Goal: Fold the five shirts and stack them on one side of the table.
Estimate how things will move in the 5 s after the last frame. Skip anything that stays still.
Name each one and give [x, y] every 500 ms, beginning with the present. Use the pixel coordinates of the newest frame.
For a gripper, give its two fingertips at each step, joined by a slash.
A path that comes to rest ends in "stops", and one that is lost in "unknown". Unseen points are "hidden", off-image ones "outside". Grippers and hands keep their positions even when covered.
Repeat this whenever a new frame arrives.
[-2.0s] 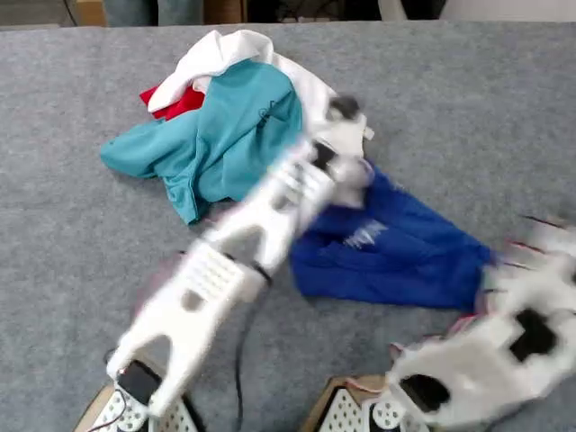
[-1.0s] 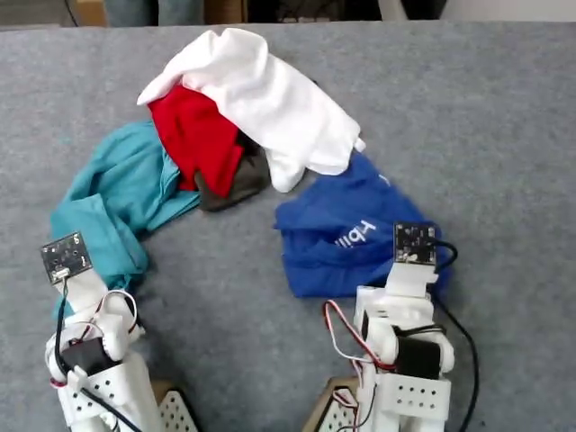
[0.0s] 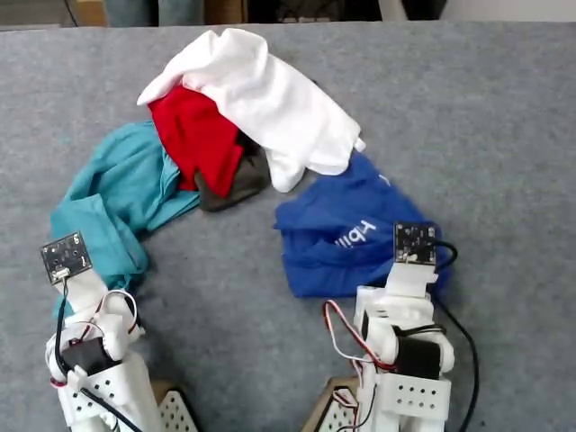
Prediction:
teal shirt: [119, 203] [119, 197] [121, 192] [125, 197] [127, 202] [127, 206] [127, 208] [127, 209] [127, 209] [100, 199] [65, 187]
left gripper: [106, 286]/[113, 283] [109, 267]/[116, 265] [122, 239]/[134, 236] [131, 218]/[165, 213] [127, 217]/[180, 214] [120, 240]/[163, 235] [108, 256]/[142, 253] [104, 248]/[121, 248] [101, 213]/[139, 220] outside outside

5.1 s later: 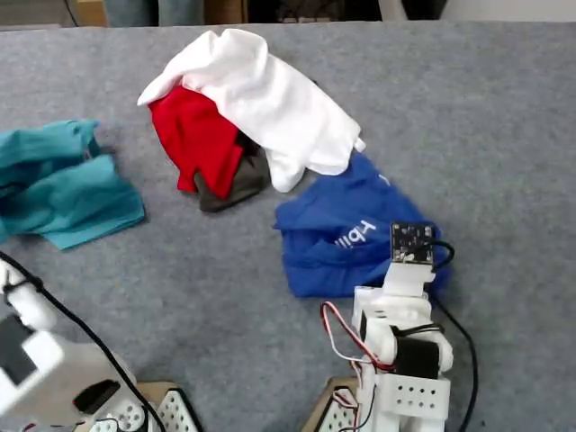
blue shirt with white logo: [357, 234] [357, 234] [357, 234] [357, 234] [357, 234] [357, 234] [357, 234] [357, 234] [356, 233] [350, 232] [326, 230]
teal shirt: [59, 185] [56, 191] [54, 198] [54, 198] [47, 203] [27, 216] [26, 218] [21, 230] [18, 247] [16, 261] [16, 261]
white shirt: [263, 104] [263, 104] [263, 104] [235, 106] [118, 124] [41, 168] [43, 168] [40, 172] [32, 184] [25, 193] [25, 193]
red shirt: [200, 135] [200, 135] [200, 135] [181, 128] [88, 128] [9, 154] [9, 158] [11, 156] [20, 149] [27, 144] [27, 144]
dark olive shirt: [245, 155] [245, 155] [245, 155] [231, 145] [144, 132] [34, 155] [34, 155] [34, 154] [32, 151] stops
left gripper: outside outside [184, 110]/[225, 103] [172, 112]/[180, 109] [63, 83]/[70, 79] outside [8, 177]/[28, 157] [36, 221]/[70, 209] [16, 226]/[35, 210] [0, 229]/[8, 211] [2, 230]/[19, 214]
right gripper: [400, 263]/[407, 263] [401, 263]/[408, 263] [402, 263]/[409, 263] [404, 263]/[411, 263] [405, 263]/[412, 263] [405, 263]/[412, 263] [405, 263]/[412, 263] [405, 258]/[412, 258] [403, 235]/[411, 235] [396, 209]/[405, 208] [349, 166]/[359, 163]

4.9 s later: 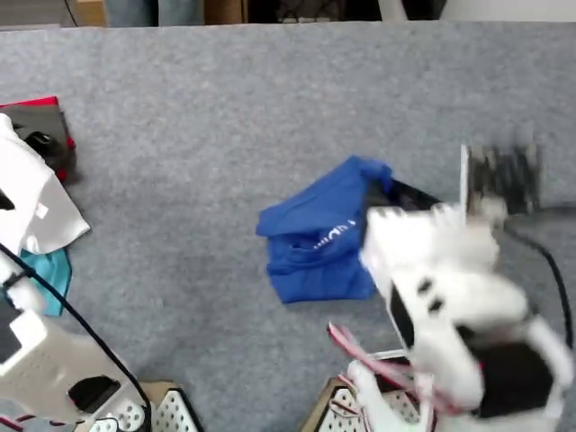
blue shirt with white logo: [331, 233] [304, 220] [217, 196] [137, 205] [229, 240] [275, 252] [286, 250] [288, 250] stops
left gripper: [0, 225]/[13, 207] [9, 252]/[43, 241] [48, 260]/[94, 248] [44, 268]/[78, 260] [48, 247]/[94, 240] [127, 221]/[168, 214] [209, 215]/[234, 228] [228, 213]/[242, 225] [226, 199]/[246, 215] [238, 216]/[258, 234] [248, 237]/[261, 253]
right gripper: [374, 179]/[385, 177] [247, 112]/[256, 108] [116, 100]/[130, 91] [91, 57]/[104, 43] [332, 142]/[340, 137] [427, 201]/[433, 198] [434, 195]/[440, 193] stops

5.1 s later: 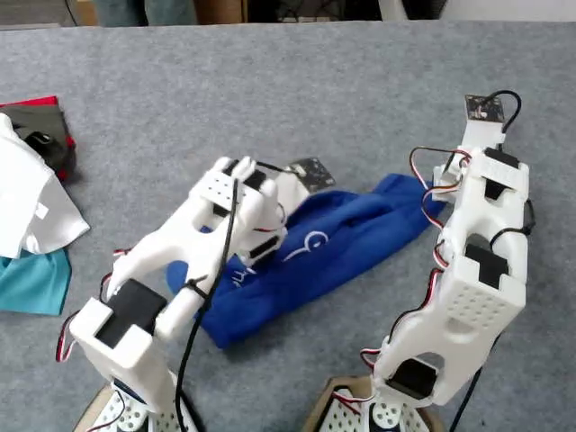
blue shirt with white logo: [292, 251] [288, 241] [284, 231] [281, 223] [279, 225] stops
left gripper: [250, 241]/[261, 257] [237, 214]/[249, 228] [225, 186]/[238, 199] [214, 172]/[229, 185] [216, 211]/[232, 228] [217, 251]/[236, 271] [211, 247]/[232, 269] [194, 178]/[217, 199] [201, 142]/[216, 167] [205, 146]/[214, 166] [210, 144]/[214, 154]

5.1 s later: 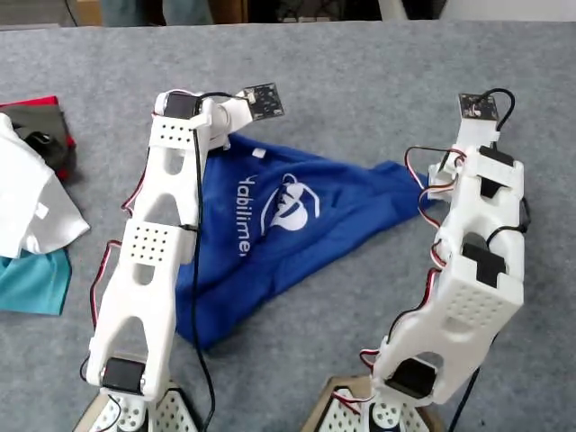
blue shirt with white logo: [276, 227] [276, 227] [276, 227] [276, 227] [276, 227] [277, 226] [278, 224] [255, 174] [86, 194] [46, 232] [47, 268]
left gripper: [211, 144]/[214, 151] [210, 141]/[217, 158] [216, 142]/[220, 149] [214, 143]/[220, 158] [209, 139]/[216, 152] [213, 138]/[218, 146] [217, 135]/[222, 141] [146, 72]/[152, 77] outside outside outside
right gripper: [429, 189]/[436, 187] [429, 189]/[436, 187] [429, 189]/[436, 187] [429, 189]/[436, 187] [429, 189]/[436, 187] [429, 189]/[436, 187] [429, 190]/[435, 188] [441, 100]/[450, 98] [548, 39]/[552, 38] [436, 109]/[445, 101] [263, 209]/[281, 191]

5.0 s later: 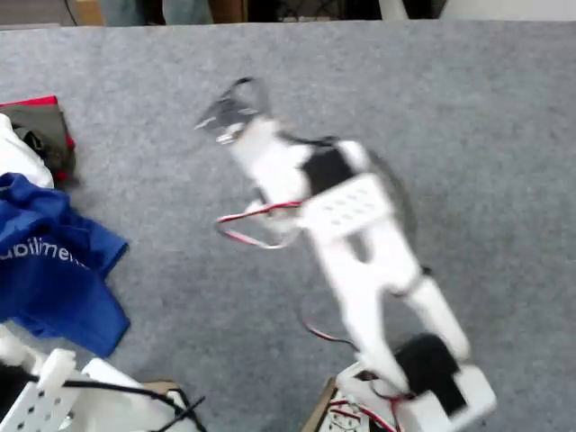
blue shirt with white logo: [47, 268] [47, 270] [47, 271] [48, 273] [48, 274] [49, 274] [50, 274] [51, 274] [56, 277] [86, 273] [176, 241]
right gripper: [263, 209]/[281, 191] [170, 247]/[180, 221] [112, 269]/[115, 241] [112, 263]/[115, 241] [112, 256]/[115, 241] [119, 253]/[121, 242] [129, 252]/[131, 243] [129, 257]/[132, 240] [131, 261]/[133, 249] [173, 239]/[176, 231] [290, 178]/[292, 171]

